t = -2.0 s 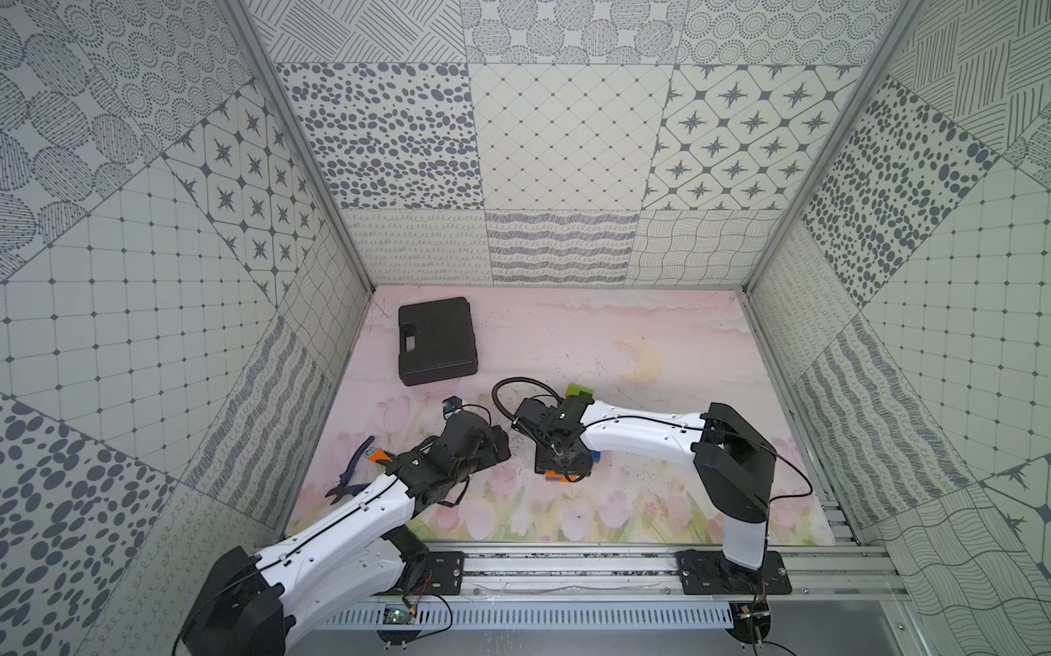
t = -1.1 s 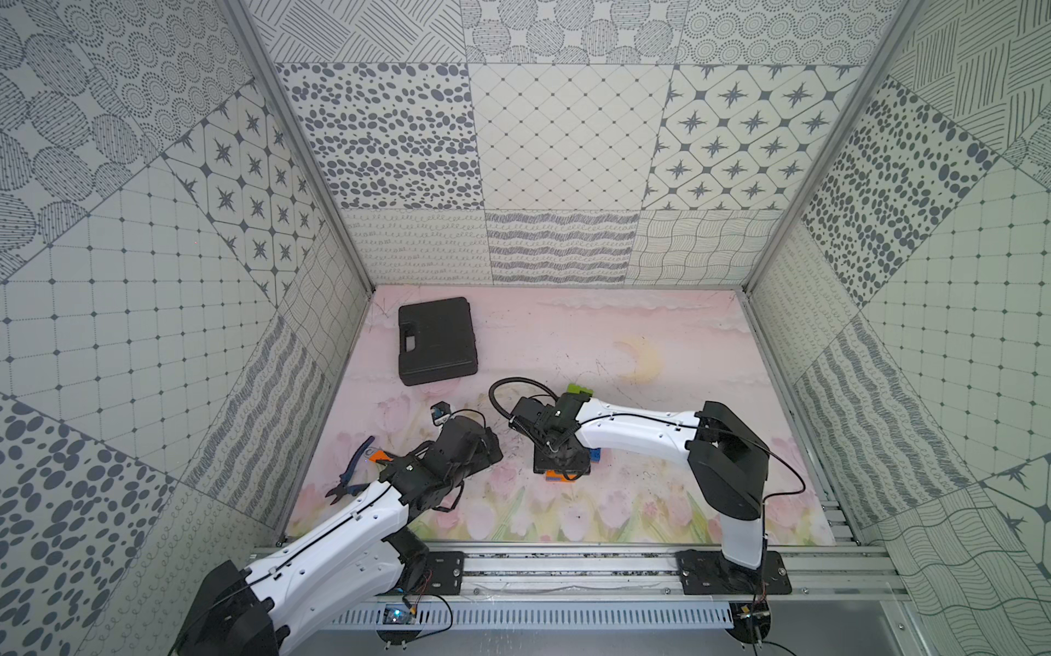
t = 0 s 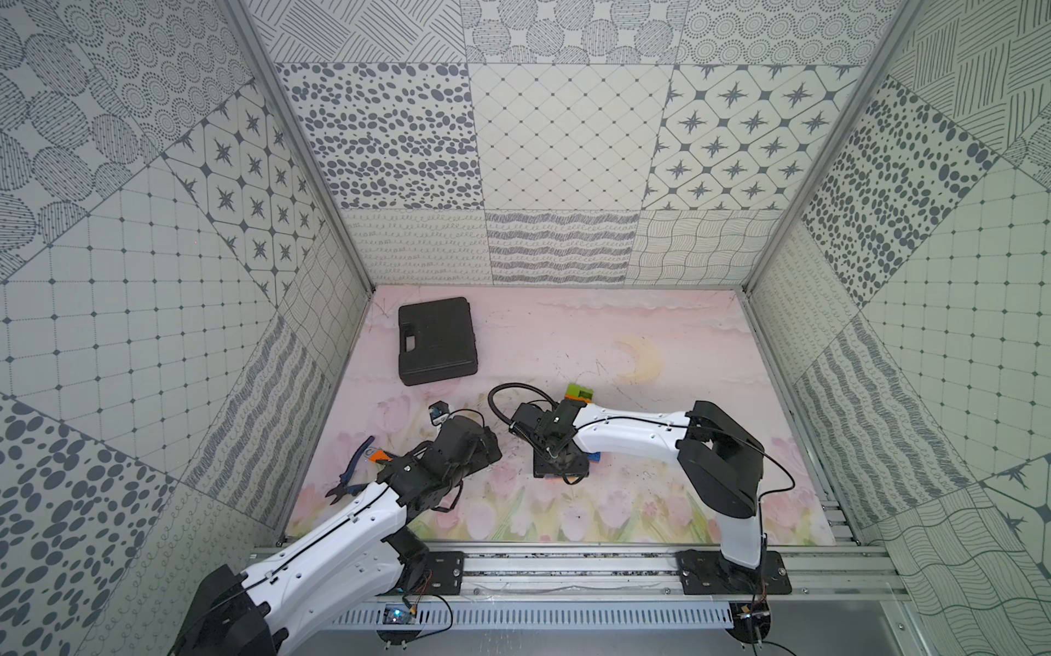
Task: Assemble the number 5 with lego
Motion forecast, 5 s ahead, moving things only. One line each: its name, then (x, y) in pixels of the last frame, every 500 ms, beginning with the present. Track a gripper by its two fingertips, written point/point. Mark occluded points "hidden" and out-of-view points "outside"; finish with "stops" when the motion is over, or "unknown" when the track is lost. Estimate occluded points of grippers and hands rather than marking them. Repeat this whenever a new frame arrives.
orange and blue lego assembly: (570, 462) (578, 454) stops
robot's left gripper: (457, 455)/(494, 438) (481, 450)/(518, 436) (510, 447)/(546, 437) (510, 447)/(546, 437) (510, 447)/(546, 437) (510, 447)/(546, 437) (509, 444)/(545, 434) (505, 441)/(541, 431) stops
robot's right gripper: (545, 469)/(573, 469) (576, 443)/(604, 447) (571, 446)/(599, 450) stops

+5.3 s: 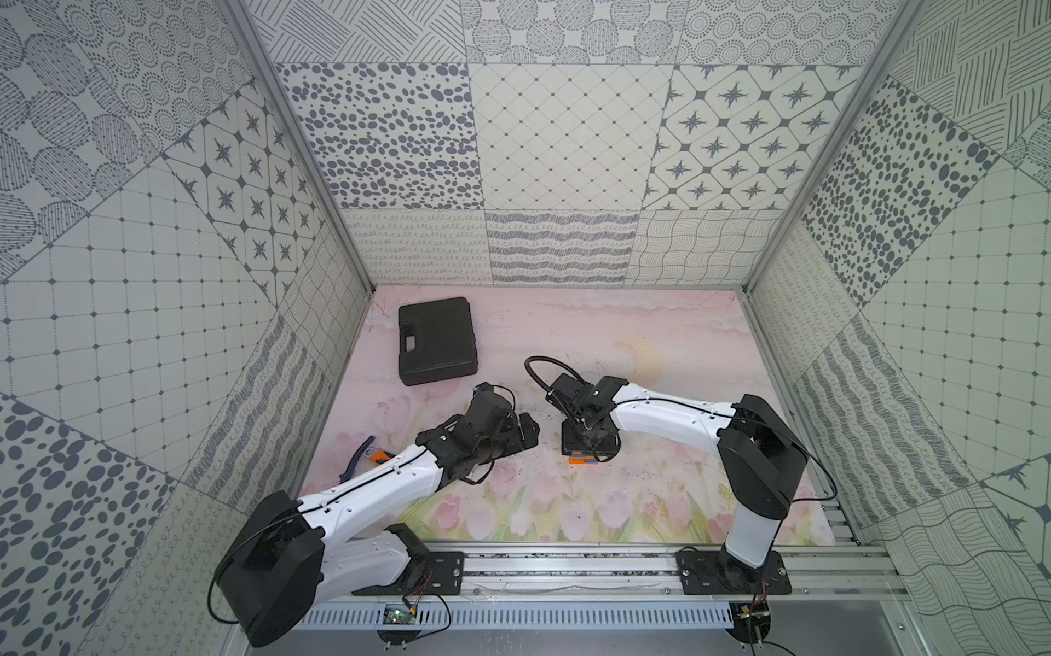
robot's right gripper: (569, 451)/(597, 452) (568, 452)/(596, 453) (568, 452)/(596, 453) (568, 452)/(596, 452) (568, 452)/(596, 453) (563, 444)/(605, 444) (581, 434)/(613, 418) (582, 459)/(593, 433) (576, 459)/(583, 439) (576, 459)/(582, 443) (572, 461)/(576, 449)

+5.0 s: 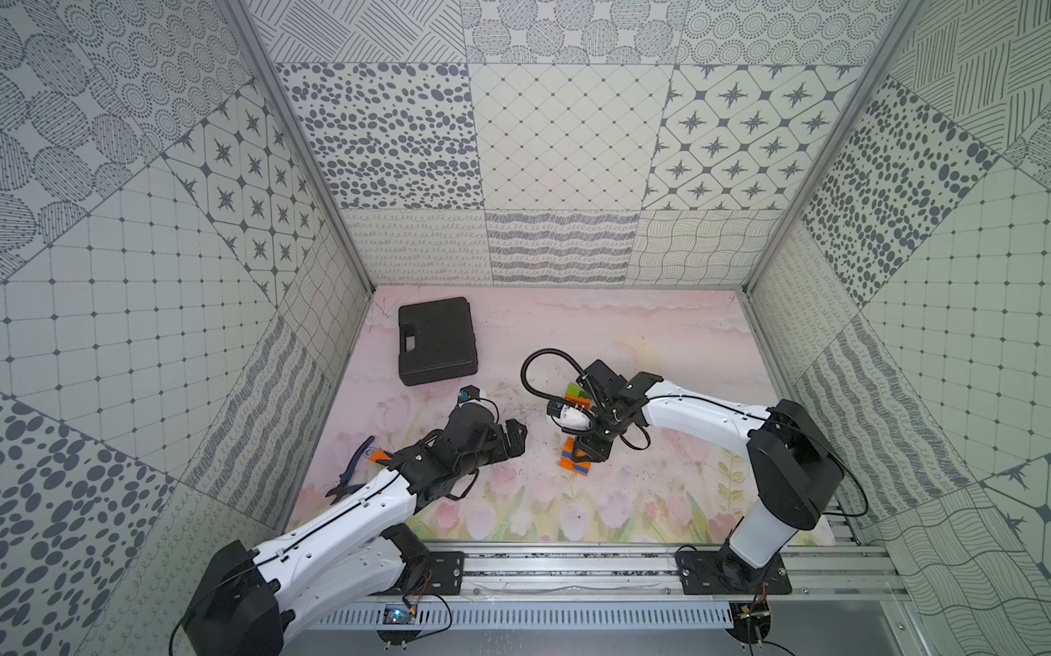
orange and blue lego assembly: (576, 454) (560, 460) (547, 462) stops
robot's left gripper: (488, 439)/(525, 430) (484, 439)/(521, 429) (483, 441)/(520, 430) (483, 440)/(521, 430) (470, 427)/(510, 418) (431, 409)/(474, 398) (402, 403)/(445, 391) (402, 401)/(443, 393) (406, 393)/(445, 385) (409, 385)/(448, 379) (409, 383)/(448, 378)
robot's right gripper: (572, 461)/(576, 449) (549, 467)/(552, 458) (540, 461)/(544, 448) (545, 441)/(552, 425) (618, 400)/(656, 381) (677, 382)/(719, 384) (667, 375)/(705, 375) stops

